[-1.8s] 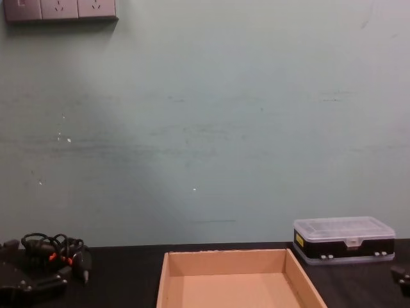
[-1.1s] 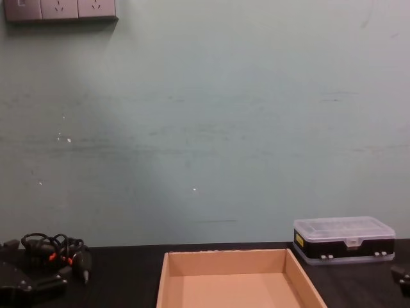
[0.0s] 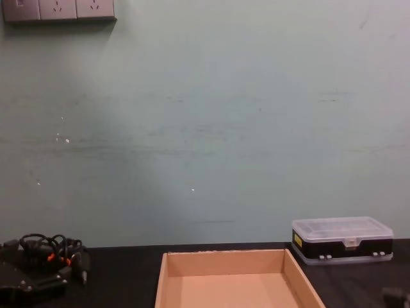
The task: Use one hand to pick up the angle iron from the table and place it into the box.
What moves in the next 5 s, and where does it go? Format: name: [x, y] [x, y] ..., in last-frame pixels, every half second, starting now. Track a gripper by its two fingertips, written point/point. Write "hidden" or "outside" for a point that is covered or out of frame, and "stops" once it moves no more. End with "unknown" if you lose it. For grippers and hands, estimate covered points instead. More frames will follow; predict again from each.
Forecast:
silver angle bracket: hidden hidden hidden hidden hidden hidden hidden [311, 278] [287, 269] [272, 278] [270, 286]
robot's right gripper: [389, 295]/outside outside outside outside outside outside outside [309, 292]/[320, 273] [265, 266]/[280, 256] [255, 277]/[271, 270] [253, 285]/[269, 278]

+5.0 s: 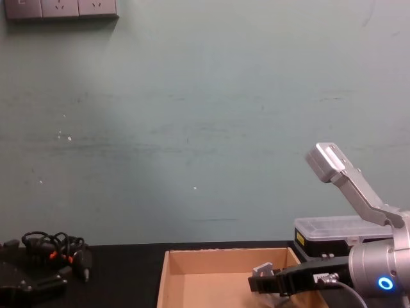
robot's right gripper: [253, 285]/[269, 278] [246, 288]/[275, 275] [245, 281]/[279, 266] [246, 265]/[279, 250] outside/[320, 281] outside outside outside outside outside outside

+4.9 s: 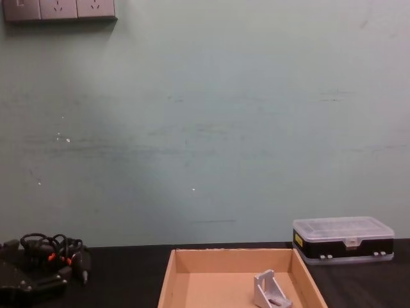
silver angle bracket: hidden hidden hidden hidden [245, 282] [247, 294] [249, 306] stops
robot's right gripper: outside outside [275, 270]/[288, 256] [244, 277]/[259, 265] [242, 288]/[257, 276] [237, 290]/[260, 272] [234, 292]/[264, 268] [241, 295]/[268, 265] outside/[276, 306] outside outside

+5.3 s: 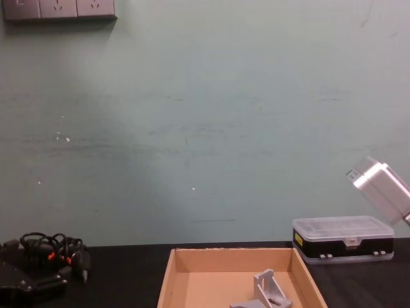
silver angle bracket: hidden hidden hidden hidden hidden hidden [242, 291] [239, 250] [231, 259] [231, 282] [233, 289]
robot's right gripper: outside outside outside outside outside outside [235, 289]/[244, 272] [231, 244]/[245, 236] [219, 252]/[234, 244] [216, 253]/[236, 242] [211, 256]/[242, 239]

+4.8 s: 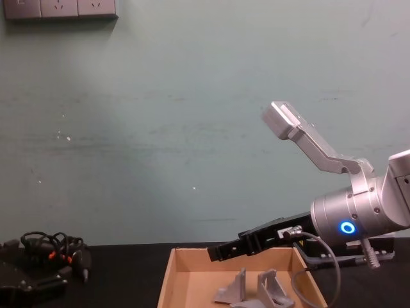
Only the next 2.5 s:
robot's right gripper: [212, 255]/[240, 240] [211, 256]/[242, 240] [220, 256]/[252, 237] [244, 235]/[285, 217] [260, 241]/[304, 224] [266, 247]/[311, 230]

